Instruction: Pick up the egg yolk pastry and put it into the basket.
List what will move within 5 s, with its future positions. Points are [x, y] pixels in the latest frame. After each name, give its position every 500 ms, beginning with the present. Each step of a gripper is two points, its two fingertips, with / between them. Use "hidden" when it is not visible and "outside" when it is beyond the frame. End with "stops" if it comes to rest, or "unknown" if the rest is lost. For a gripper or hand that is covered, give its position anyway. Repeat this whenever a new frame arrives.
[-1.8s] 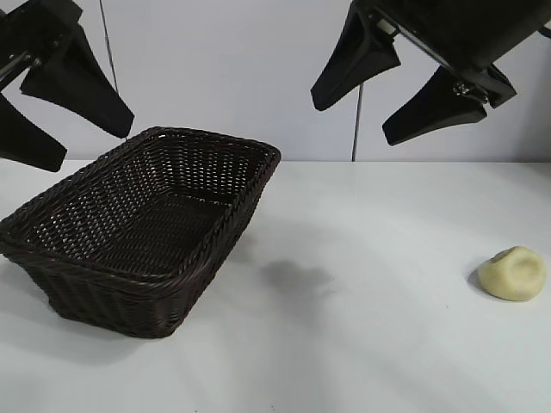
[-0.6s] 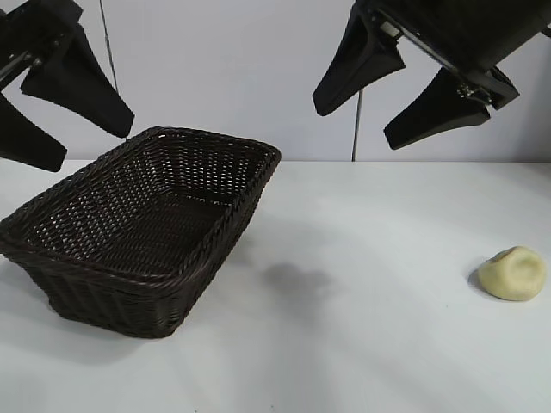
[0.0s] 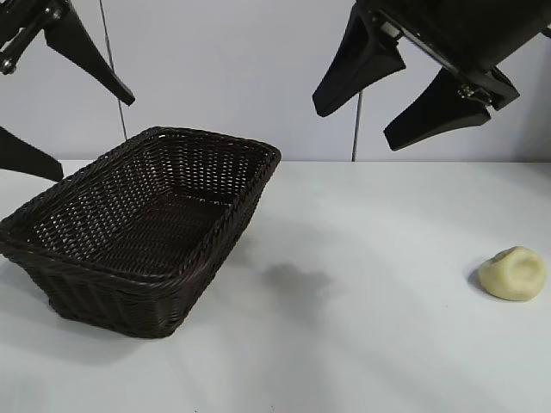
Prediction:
dark brown wicker basket: [142, 229] [142, 229] [142, 229] [142, 229] [142, 229] [142, 229] [173, 231] [189, 212] [200, 196] [210, 206] [219, 215]
left gripper: [132, 102]/[60, 177] [89, 152]/[11, 232] [99, 185]/[22, 259] [108, 219]/[32, 286] [115, 257]/[50, 313] [106, 277]/[65, 321] [105, 285]/[87, 312] [92, 257]/[78, 275] [84, 230]/[69, 242] [97, 226]/[79, 237] [110, 223]/[90, 231]

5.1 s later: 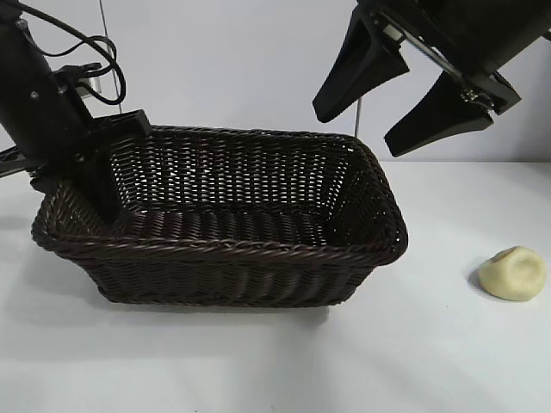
dark brown wicker basket: [220, 217] [220, 229] [220, 241] [220, 250] stops
left gripper: [112, 222]/[91, 231] [124, 211]/[82, 222] [135, 200]/[73, 213] [142, 177]/[62, 191] [82, 177]/[11, 171] [21, 172]/[2, 166] outside outside outside outside outside

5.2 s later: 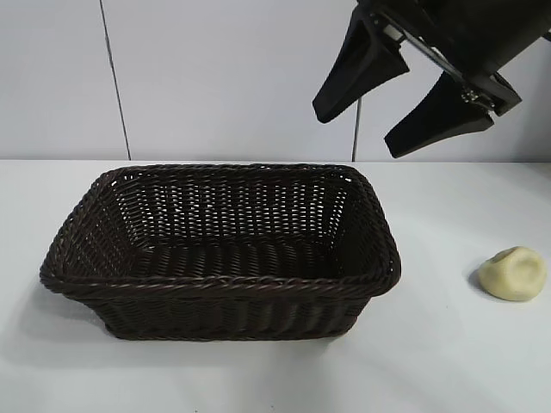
pale yellow egg yolk pastry: [512, 274] [512, 274] [512, 274] [512, 274] [512, 274] [513, 272] [519, 263] [528, 230] [534, 156] [481, 146] [375, 156]
right gripper: [320, 119]/[391, 153] [365, 139]/[446, 162] [456, 151]/[530, 153] [499, 182]/[549, 184] [481, 236]/[549, 236] [479, 269]/[549, 267] [499, 264]/[547, 258] [521, 234]/[546, 226] [530, 159]/[546, 153] [470, 146]/[502, 145] [365, 158]/[397, 154]

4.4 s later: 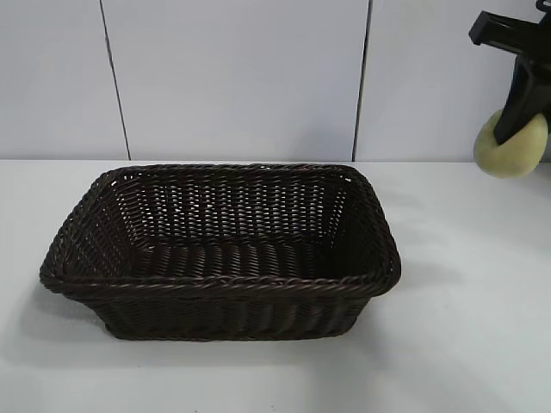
pale yellow egg yolk pastry: [511, 143] [404, 153] [298, 163] [238, 193] [237, 248] [237, 266] stops
right gripper: [499, 143]/[532, 142] [394, 155]/[426, 151] [290, 167]/[321, 160] [225, 190]/[265, 185] [213, 228]/[272, 229] [233, 197]/[295, 193] [310, 158]/[372, 149] [408, 147]/[468, 140] [525, 143]/[549, 139] [549, 154]/[549, 151] outside

